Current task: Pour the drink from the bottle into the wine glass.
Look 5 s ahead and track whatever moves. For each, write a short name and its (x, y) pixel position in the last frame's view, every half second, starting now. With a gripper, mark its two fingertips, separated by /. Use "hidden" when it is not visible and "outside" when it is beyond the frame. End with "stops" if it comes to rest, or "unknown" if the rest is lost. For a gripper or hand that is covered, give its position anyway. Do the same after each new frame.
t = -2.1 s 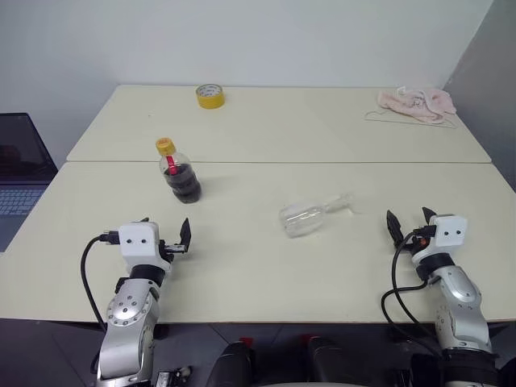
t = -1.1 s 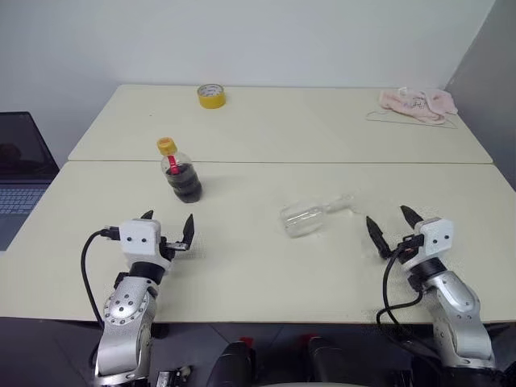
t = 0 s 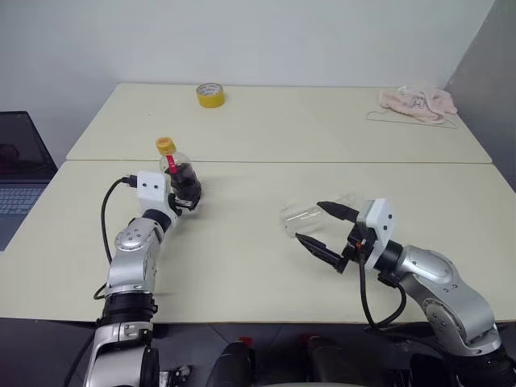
plastic bottle of dark drink: (180, 173) (181, 172) (193, 177) (220, 189) (236, 191) (241, 194) (242, 193) (243, 193) (243, 193) (243, 196) (245, 206)
yellow bottle cap: (165, 146) (168, 146) (183, 151) (218, 164) (239, 169) (247, 175) (249, 175) (249, 177) (251, 176) (250, 178) (252, 183)
left gripper: (164, 181)/(199, 183) (168, 175)/(203, 178) (182, 176)/(213, 180) (211, 184)/(235, 189) (229, 185)/(247, 193) (234, 189)/(251, 198) (235, 189)/(252, 199) (235, 189)/(252, 199) (235, 189)/(252, 199) (237, 191)/(253, 202) (247, 202)/(258, 216)
right gripper: (295, 234)/(317, 203) (280, 226)/(300, 192) (271, 214)/(291, 178) (268, 197)/(291, 164) (248, 185)/(276, 160) (233, 182)/(260, 164) (239, 172)/(248, 163) (242, 168)/(248, 163) (240, 180)/(256, 166) (240, 182)/(253, 169) (243, 194)/(253, 173)

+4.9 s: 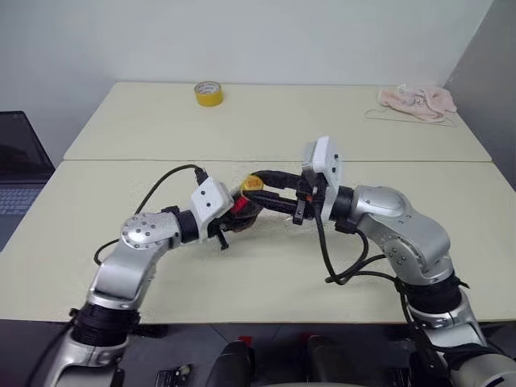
plastic bottle of dark drink: (245, 207) (247, 203) (245, 196) (245, 187) (243, 184) (242, 184) (244, 205) (242, 214) (242, 204) (241, 195) (236, 190)
yellow bottle cap: (252, 185) (252, 179) (253, 174) (255, 170) (253, 168) (253, 168) (253, 181) (251, 190) (251, 181) (251, 172) (244, 167)
left gripper: (248, 202)/(258, 217) (244, 199)/(257, 213) (238, 193)/(253, 204) (237, 183)/(254, 194) (236, 180)/(253, 192) (235, 180)/(251, 192) (250, 199)/(258, 213) (249, 212)/(256, 226) (240, 202)/(252, 213) (231, 192)/(248, 201) (225, 188)/(243, 197)
right gripper: (243, 193)/(252, 173) (244, 201)/(258, 169) (242, 181)/(266, 157) (240, 170)/(265, 154) (241, 172)/(260, 159) (242, 171)/(258, 160) (243, 189)/(251, 170) (240, 200)/(249, 175) (235, 190)/(254, 163) (230, 181)/(259, 152) (239, 178)/(268, 151)

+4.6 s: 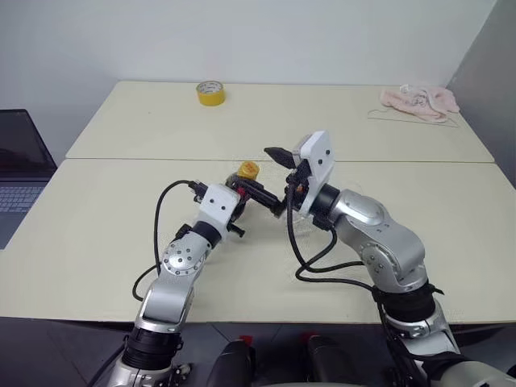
plastic bottle of dark drink: (239, 193) (235, 189) (230, 186) (227, 183) (230, 184) (231, 185) (231, 185) (231, 185) (231, 185) (231, 185) (240, 198)
yellow bottle cap: (248, 170) (243, 167) (237, 163) (234, 161) (238, 161) (240, 162) (240, 162) (239, 162) (239, 162) (239, 161) (240, 154)
left gripper: (229, 190)/(247, 199) (224, 188)/(243, 196) (220, 186)/(239, 193) (217, 184)/(236, 191) (220, 185)/(240, 193) (221, 185)/(241, 193) (221, 185)/(241, 193) (221, 185)/(240, 193) (221, 185)/(240, 193) (222, 185)/(241, 193) (239, 191)/(254, 202)
right gripper: (234, 177)/(264, 149) (240, 178)/(269, 151) (247, 179)/(275, 153) (249, 177)/(277, 153) (230, 166)/(261, 142) (233, 167)/(264, 144) (240, 171)/(270, 149) (246, 173)/(274, 150) (224, 170)/(253, 149) (228, 162)/(244, 152) (228, 159)/(243, 143)

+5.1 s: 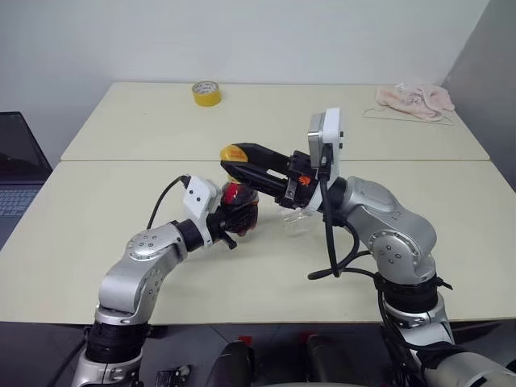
plastic bottle of dark drink: (239, 204) (233, 192) (226, 181) (223, 180) (193, 184) (183, 185) (180, 186) stops
yellow bottle cap: (234, 156) (314, 191) (395, 226) (396, 233) hidden hidden hidden hidden hidden hidden hidden
left gripper: (243, 196)/(256, 210) (231, 189)/(248, 199) (219, 181)/(239, 189) (217, 180)/(237, 187) (183, 184)/(205, 188) (171, 185)/(200, 188) (167, 186)/(203, 188) (162, 194)/(199, 197) (162, 206)/(199, 211) (206, 208)/(241, 219) (240, 190)/(270, 213)
right gripper: (220, 163)/(233, 144) (303, 193)/(316, 181) (385, 224)/(398, 219) (378, 231)/(405, 222) (294, 217)/(316, 189) (260, 215)/(280, 183) (248, 218)/(268, 186) (257, 226)/(276, 193) (291, 234)/(309, 200) (326, 220)/(344, 188) (334, 209)/(346, 178)

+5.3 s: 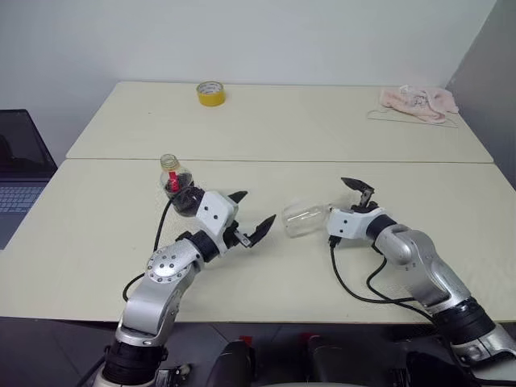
clear wine glass: (316, 215) (314, 215) (312, 196) (290, 182) (286, 183) (286, 193) (289, 197) stops
left gripper: (248, 192)/(276, 214) (254, 202)/(279, 227) (253, 203)/(278, 228) (238, 210)/(262, 235) (243, 217)/(266, 243) (248, 218)/(270, 244) (249, 214)/(272, 239) (240, 210)/(265, 233) (201, 217)/(234, 230) (166, 209)/(202, 216) (159, 200)/(196, 205)
right gripper: (330, 208)/(341, 178) (324, 210)/(329, 191) (326, 194)/(328, 186) (295, 203)/(301, 198) (279, 200)/(285, 199) (276, 207)/(281, 207) (269, 222)/(295, 207) (284, 244)/(305, 219) (295, 254)/(315, 221) (291, 261)/(309, 224) (289, 260)/(306, 221)

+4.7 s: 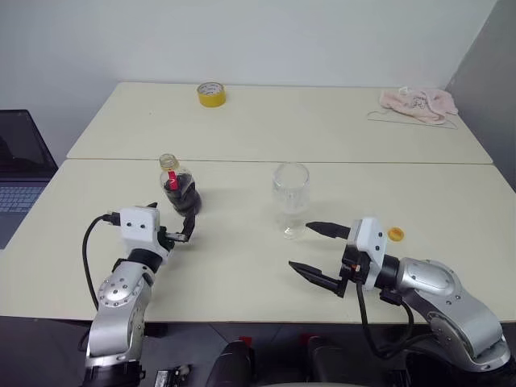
plastic bottle of dark drink: (179, 186) (179, 186) (179, 186) (180, 186) (183, 187) (194, 180) (230, 151) (251, 140) (260, 143) (268, 138) (266, 140)
left gripper: (157, 202)/(194, 207) (160, 198)/(197, 203) (163, 194)/(199, 200) (166, 192)/(201, 197) (173, 190)/(200, 197) (185, 183)/(206, 190) (221, 154)/(238, 164) (241, 136)/(253, 150) (252, 132)/(256, 149) (265, 127)/(262, 144) (263, 126)/(260, 144)
right gripper: (289, 262)/(306, 225) (289, 259)/(306, 219) (289, 255)/(306, 213) (289, 247)/(306, 203) (288, 243)/(307, 200) (290, 236)/(310, 195) (301, 220)/(325, 184) (303, 209)/(329, 174) (296, 204)/(324, 171) (293, 210)/(320, 177) (291, 208)/(318, 174)

